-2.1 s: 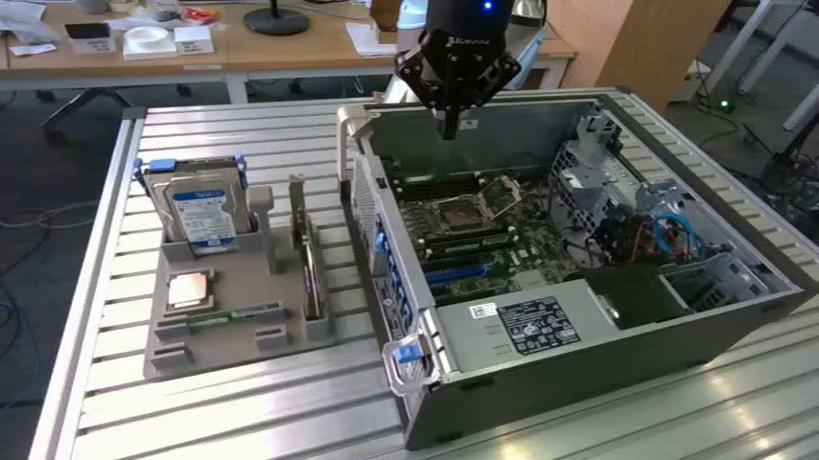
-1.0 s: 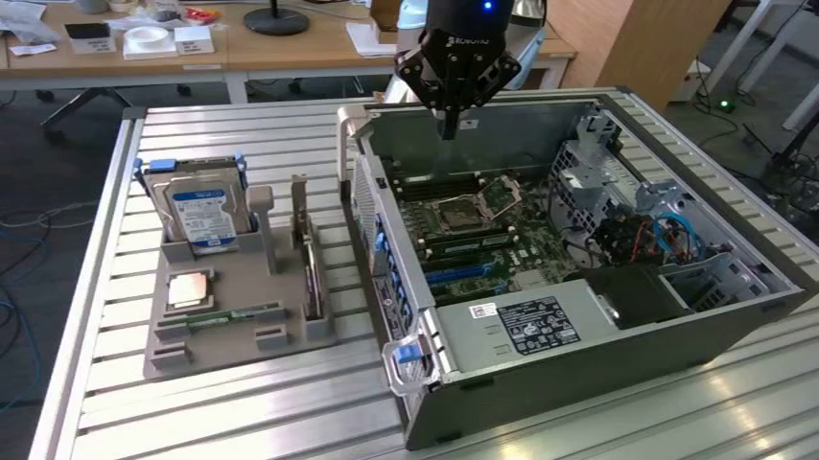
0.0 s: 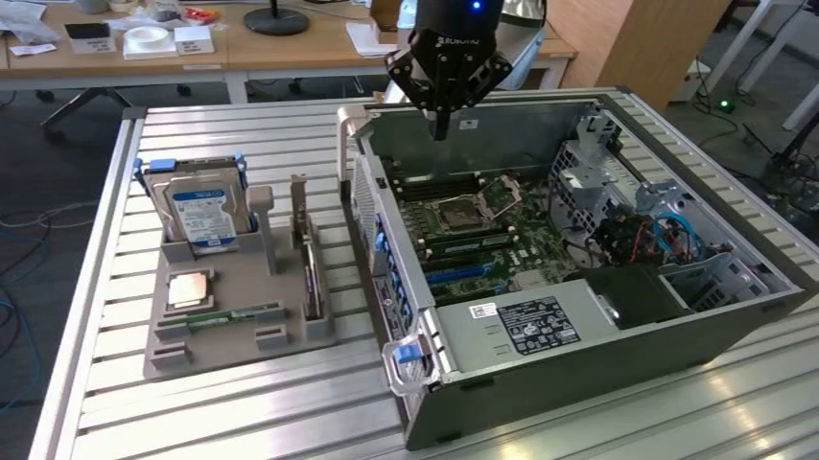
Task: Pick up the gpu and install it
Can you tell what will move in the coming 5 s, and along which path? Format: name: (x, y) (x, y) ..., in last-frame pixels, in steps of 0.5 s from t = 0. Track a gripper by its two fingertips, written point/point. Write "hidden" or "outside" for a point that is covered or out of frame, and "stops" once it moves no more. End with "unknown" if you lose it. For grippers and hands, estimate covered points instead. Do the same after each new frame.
gripper: (435, 137)/(435, 137) (427, 137)/(426, 138) (416, 138)/(415, 138) (403, 140)/(402, 140) (387, 141)/(387, 141) (376, 142)/(375, 142) stops

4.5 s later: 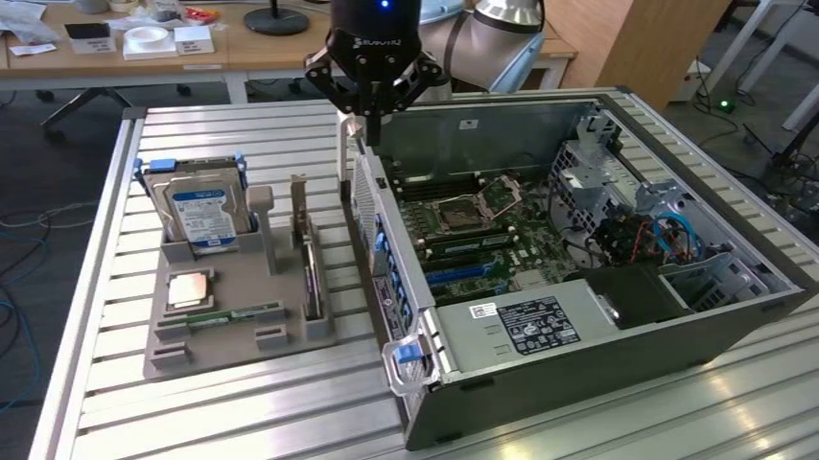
gripper: (371, 142)/(370, 142) (370, 142)/(369, 143) (369, 143)/(368, 143) (368, 143)/(368, 143) (368, 143)/(367, 143) (365, 143)/(364, 143) (354, 144)/(353, 144) (340, 145)/(340, 145) (328, 146)/(328, 146) (316, 148)/(315, 148) (310, 148)/(310, 148)

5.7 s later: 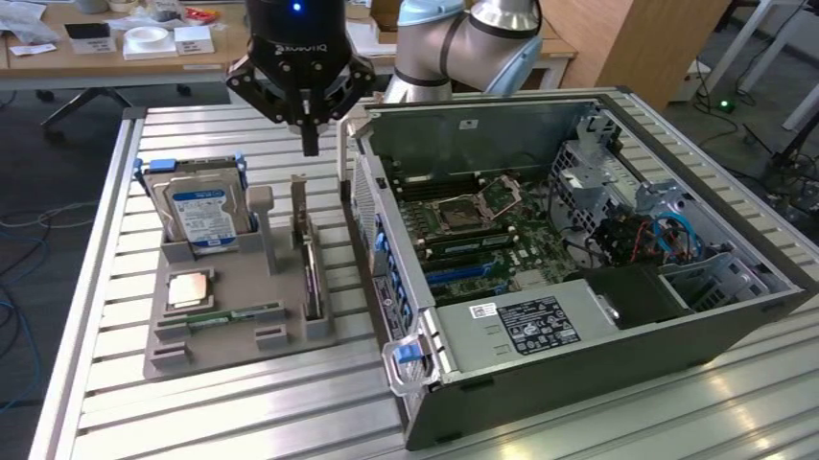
gripper: (311, 152)/(310, 152) (311, 159)/(311, 159) (312, 166)/(311, 166) (311, 169)/(310, 169) (305, 171)/(305, 172) (303, 174)/(302, 174) (303, 174)/(302, 174) (303, 174)/(302, 174) (303, 174)/(302, 174) (313, 173)/(292, 175) (316, 173)/(288, 175)

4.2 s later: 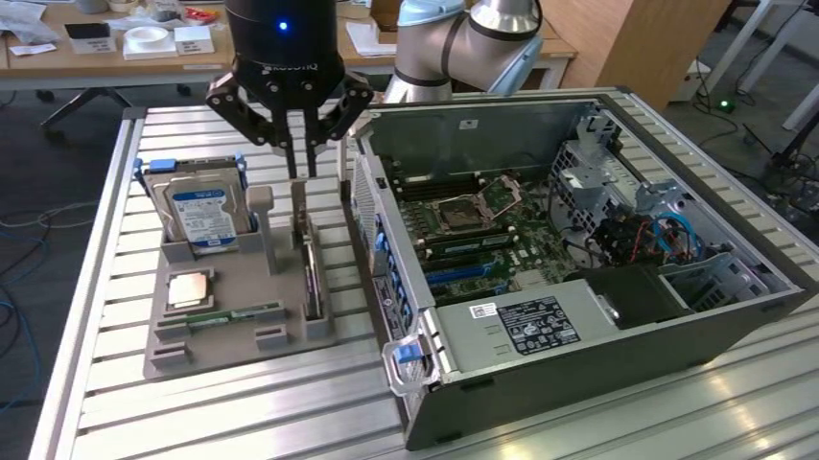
gripper: (307, 174)/(297, 174) (316, 173)/(288, 175) (316, 174)/(288, 176) (317, 180)/(289, 182) (317, 187)/(290, 189) (317, 194)/(291, 196) (318, 200)/(292, 203) (318, 207)/(293, 209) (319, 213)/(293, 215) (319, 219)/(294, 221) (319, 225)/(295, 227)

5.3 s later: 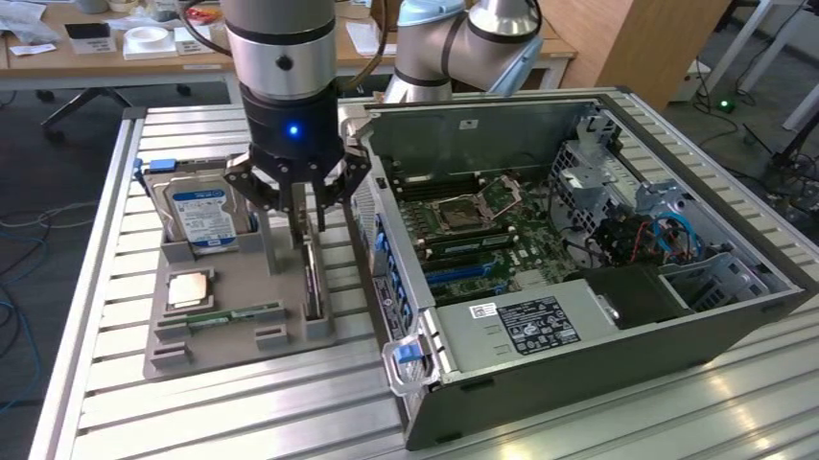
gripper: (320, 228)/(295, 230) (320, 234)/(296, 236) (320, 239)/(297, 241) (320, 242)/(297, 245) (321, 242)/(297, 245) (324, 242)/(294, 245) (324, 246)/(294, 249) (324, 251)/(295, 254) (325, 255)/(295, 259) stops

